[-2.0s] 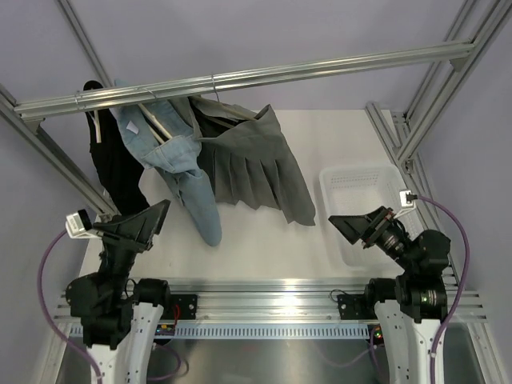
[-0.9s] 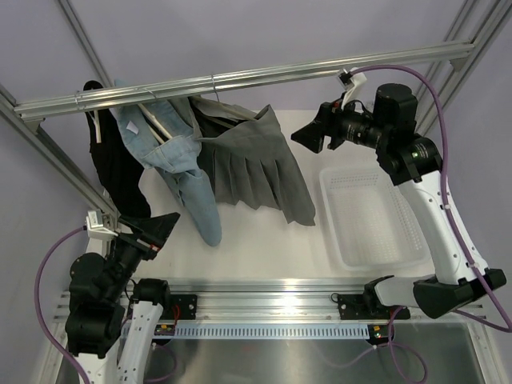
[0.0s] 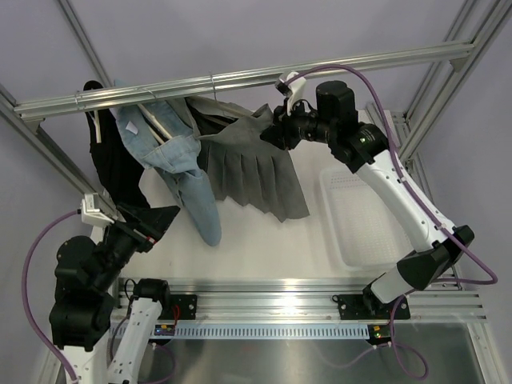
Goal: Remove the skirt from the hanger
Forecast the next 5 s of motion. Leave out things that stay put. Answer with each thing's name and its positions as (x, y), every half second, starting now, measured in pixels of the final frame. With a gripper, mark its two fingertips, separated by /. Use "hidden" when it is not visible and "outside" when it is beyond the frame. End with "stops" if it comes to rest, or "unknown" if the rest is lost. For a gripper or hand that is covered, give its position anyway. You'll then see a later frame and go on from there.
grey pleated skirt: (242, 156) (242, 163) (254, 158) (268, 177) (277, 205) (280, 212) (280, 211) (282, 209) (295, 207) (312, 207) (318, 206)
grey hanger: (218, 118) (215, 121) (229, 110) (241, 130) (249, 156) (252, 162) (249, 161) (252, 159) (257, 158) (263, 156) (254, 160)
robot's left gripper: (166, 217)/(177, 206) (162, 202)/(174, 193) (157, 164)/(173, 154) (205, 119)/(225, 113) (238, 130)/(257, 131) (258, 134)/(260, 135) (252, 135)/(252, 135) (259, 131)/(259, 131) (258, 130)/(259, 130) (255, 123)/(255, 123) (271, 120)/(271, 120)
robot's right gripper: (261, 137)/(265, 133) (259, 139)/(260, 138) (271, 126)/(273, 125) (282, 147)/(283, 146) (295, 171)/(296, 170) (300, 178)/(301, 177) (316, 202)/(333, 178) (308, 215)/(321, 202) (326, 217)/(327, 216) (364, 214)/(364, 214) (349, 213)/(349, 213)

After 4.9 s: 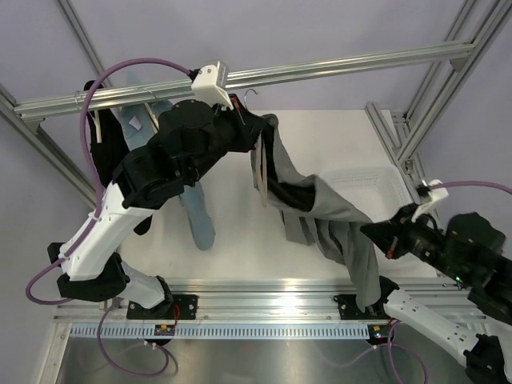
grey pleated skirt: (320, 206) (314, 204) (380, 186) (392, 162) (436, 176) (377, 168) (367, 195) (370, 210) stops
grey hanger: (261, 156) (228, 179) (230, 197) (230, 199) (236, 202) (237, 202) (236, 204) (238, 209) (252, 210) (256, 217) (253, 215)
robot's left gripper: (263, 120)/(263, 120) (232, 121)/(232, 122) (243, 152)/(243, 152) (240, 154)/(241, 154) (250, 160)/(251, 160) (252, 159)/(252, 159) (248, 162)/(249, 162) (252, 168)/(252, 168) (260, 177)/(260, 177) (258, 176)/(259, 176) (252, 179)/(253, 179)
robot's right gripper: (362, 225)/(362, 225) (339, 146)/(339, 146) (437, 112)/(437, 112) (453, 82)/(453, 82) outside (401, 126)/(401, 126) (416, 143)/(416, 143) (374, 202)/(375, 203) (347, 169)/(373, 181) (274, 226)/(298, 214) (284, 228)/(301, 220)

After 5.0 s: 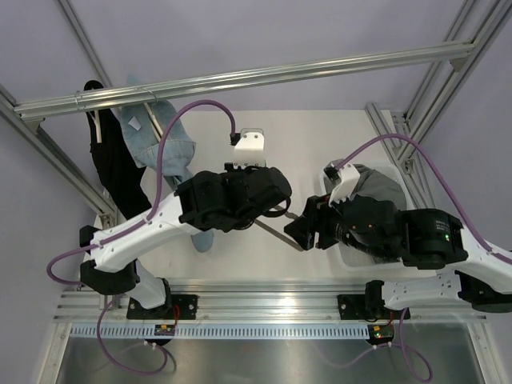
grey hanger: (253, 214) (254, 214) (267, 233) (269, 281) (272, 310) (277, 311) (279, 292) (284, 265) (283, 188) (275, 126) (260, 113)
robot's left gripper: (253, 179)/(253, 179) (245, 179)/(264, 180) (212, 169)/(249, 171) (251, 190)/(264, 224) (264, 236)/(257, 273) (264, 248)/(252, 286) (266, 260)/(266, 260) (224, 188)/(243, 216) (165, 163)/(194, 161) (166, 174)/(195, 171) (153, 167)/(186, 160)
robot's right gripper: (286, 227)/(302, 220) (287, 218)/(288, 218) (303, 231)/(303, 231) (315, 272)/(315, 272) (329, 292)/(329, 292) (337, 291)/(337, 290) (334, 277)/(334, 277) (327, 263)/(327, 263) (325, 200)/(325, 199) (296, 134)/(296, 134) (283, 128)/(284, 128)

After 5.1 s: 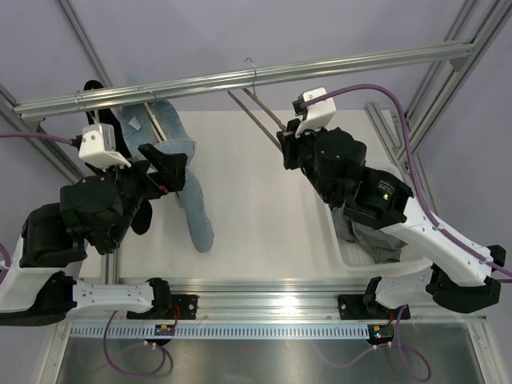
light blue denim skirt: (166, 160) (167, 160) (169, 159) (175, 152) (175, 157) (171, 190) (201, 221) (209, 226) (209, 227) (207, 230) (211, 228)
cream hanger: (150, 122) (152, 122) (155, 121) (161, 115) (148, 117) (161, 154) (192, 188) (203, 194) (203, 195) (203, 202) (202, 203)
robot's left gripper: (149, 162)/(184, 154) (131, 140)/(171, 129) (145, 138)/(176, 130) (167, 139)/(173, 138) (153, 136)/(155, 135) (156, 162)/(158, 162) (187, 210)/(189, 210) (195, 211)/(196, 211) (194, 213)/(195, 213) (193, 220)/(194, 221) (191, 219)/(192, 220)
robot's right gripper: (282, 132)/(282, 132) (275, 145)/(287, 141) (284, 152)/(316, 145) (325, 152)/(357, 147) (321, 158)/(355, 152) (310, 162)/(345, 153) (270, 184)/(295, 172) (205, 192)/(224, 192) (192, 195)/(208, 197) (188, 192)/(205, 196) (186, 195)/(191, 196)

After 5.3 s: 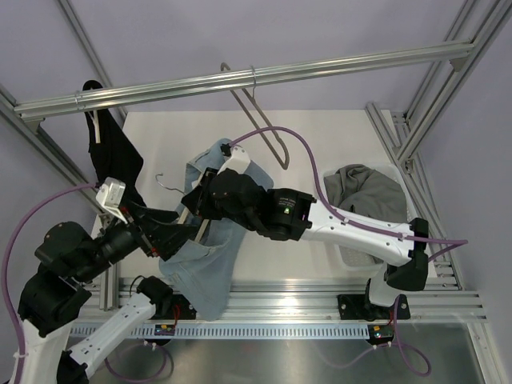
grey hanger: (255, 116) (260, 116) (264, 115) (268, 113) (269, 113) (261, 113) (258, 111) (258, 111) (254, 110) stops
light blue denim skirt: (213, 226) (228, 210) (234, 201) (234, 197) (231, 198) (220, 207) (224, 210) (232, 209) (266, 195) (273, 196) (261, 208)
cream hanger: (201, 204) (215, 190) (222, 178) (224, 173) (224, 171) (224, 173) (234, 176) (237, 172) (234, 172) (226, 182) (215, 195)
robot's left gripper: (178, 213)/(196, 226) (170, 226)/(188, 237) (177, 232)/(196, 241) (186, 238)/(193, 241) (193, 239)/(193, 239) (163, 241)/(163, 241) (164, 239)/(164, 239) (177, 239)/(177, 239) (150, 225)/(170, 231) (167, 210)/(188, 221) (186, 219)/(186, 219)
robot's right gripper: (186, 198)/(192, 199) (202, 186)/(208, 186) (211, 171)/(216, 172) (213, 166)/(218, 167) (214, 164)/(220, 165) (230, 165)/(235, 168) (239, 168)/(242, 171) (241, 155)/(244, 159) (226, 152)/(230, 155) (219, 168)/(224, 171) (199, 174)/(208, 178)

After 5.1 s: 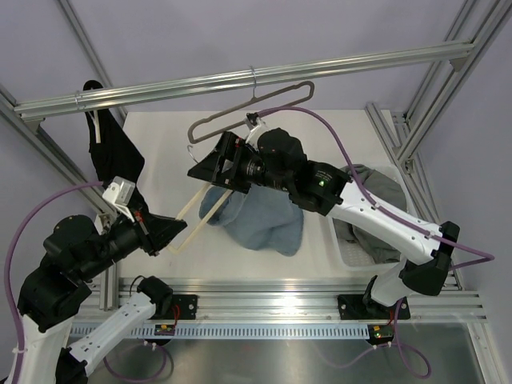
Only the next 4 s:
light blue denim skirt: (259, 210) (258, 216) (260, 223) (262, 226) (263, 227) (264, 228) (260, 228) (259, 227) (257, 225)
cream hanger: (214, 197) (209, 218) (214, 231) (217, 234) (219, 235) (219, 233) (216, 225) (216, 218) (208, 217)
robot's left gripper: (185, 221)/(186, 221) (183, 235)/(183, 235) (184, 246)/(185, 247) (186, 248)/(186, 248) (186, 248)/(186, 248) (185, 246)/(185, 246) (179, 230)/(179, 230) (180, 221)/(180, 221) (169, 223)/(169, 223)
robot's right gripper: (192, 172)/(212, 180) (205, 191)/(223, 181) (210, 200)/(218, 190) (208, 203)/(215, 194) (211, 202)/(218, 192) (212, 192)/(213, 192) (203, 177)/(203, 177) (203, 173)/(203, 173) (226, 198)/(258, 187)

